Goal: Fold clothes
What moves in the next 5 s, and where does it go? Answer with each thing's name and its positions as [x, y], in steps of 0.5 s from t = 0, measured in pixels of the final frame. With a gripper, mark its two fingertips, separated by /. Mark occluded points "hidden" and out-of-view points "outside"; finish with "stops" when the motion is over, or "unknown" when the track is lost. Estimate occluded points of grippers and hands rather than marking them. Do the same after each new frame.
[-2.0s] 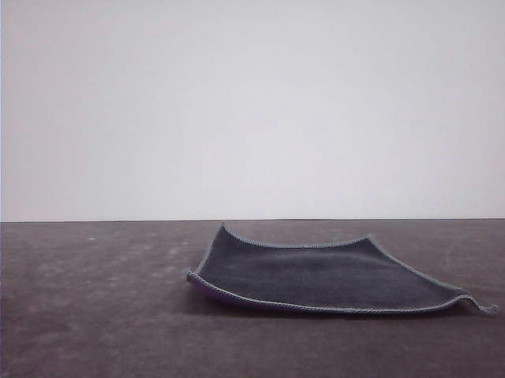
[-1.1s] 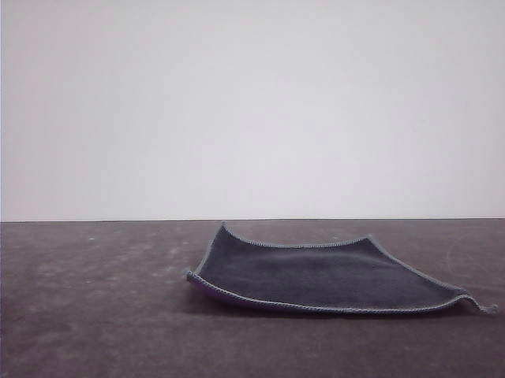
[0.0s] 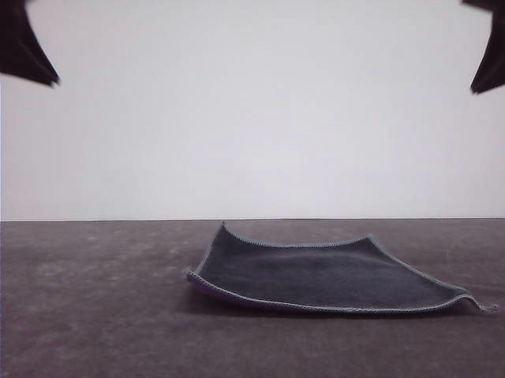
purple and grey cloth: [320, 277] [320, 277] [320, 277] [320, 277] [320, 277] [320, 277] [320, 277] [319, 275] [318, 270] [317, 266] [317, 265]
robot's left gripper: [47, 72]/[48, 72] [87, 160]/[88, 159] [96, 160]/[121, 144] [158, 197]/[180, 180] [205, 227]/[225, 212] [221, 244]/[241, 228] [224, 244]/[245, 229] [236, 239]/[236, 238] [238, 233]/[239, 232] [235, 241]/[236, 240] [227, 239]/[228, 237]
robot's right gripper: [475, 83]/[475, 84] [457, 140]/[458, 141] [440, 137]/[473, 148] [391, 187]/[418, 203] [366, 225]/[390, 241] [352, 231]/[373, 249] [340, 230]/[359, 249] [353, 242]/[353, 242] [358, 233]/[358, 233] [373, 236]/[373, 237] [390, 236]/[390, 236]

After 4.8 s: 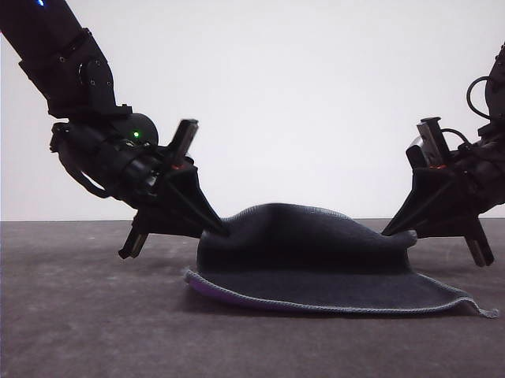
purple and grey cloth: [316, 265] [318, 266] [324, 283] [324, 283] [324, 283] [324, 283] [324, 283] [324, 283] [282, 276] [254, 272] [247, 274]
robot's left gripper: [230, 243]/[231, 242] [223, 245]/[225, 241] [214, 259]/[230, 228] [186, 197]/[205, 178] [111, 122]/[133, 109] [62, 127]/[86, 115] [57, 127]/[81, 116] stops
robot's right gripper: [383, 237]/[384, 237] [399, 231]/[399, 231] [390, 209]/[409, 252] [396, 118]/[412, 152] [478, 45]/outside [451, 224]/[488, 252] [397, 260]/[422, 287] [394, 276]/[394, 276] [285, 220]/[285, 220] [222, 210]/[222, 211] [209, 197]/[224, 225]

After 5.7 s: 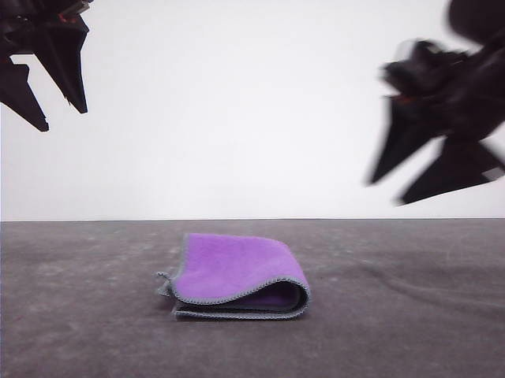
robot's left gripper: [54, 128]/[79, 116] [63, 124]/[69, 121] [66, 123]/[67, 122] [64, 120]/[65, 119] [30, 142]/[31, 141] outside outside stops
robot's right gripper: [367, 185]/[387, 200] [493, 162]/[494, 162] [487, 157]/[488, 157] [485, 155]/[486, 155] [485, 155]/[486, 155] [485, 155]/[486, 155] [485, 155]/[486, 155] [485, 154]/[485, 155] [482, 141]/[482, 141] outside outside

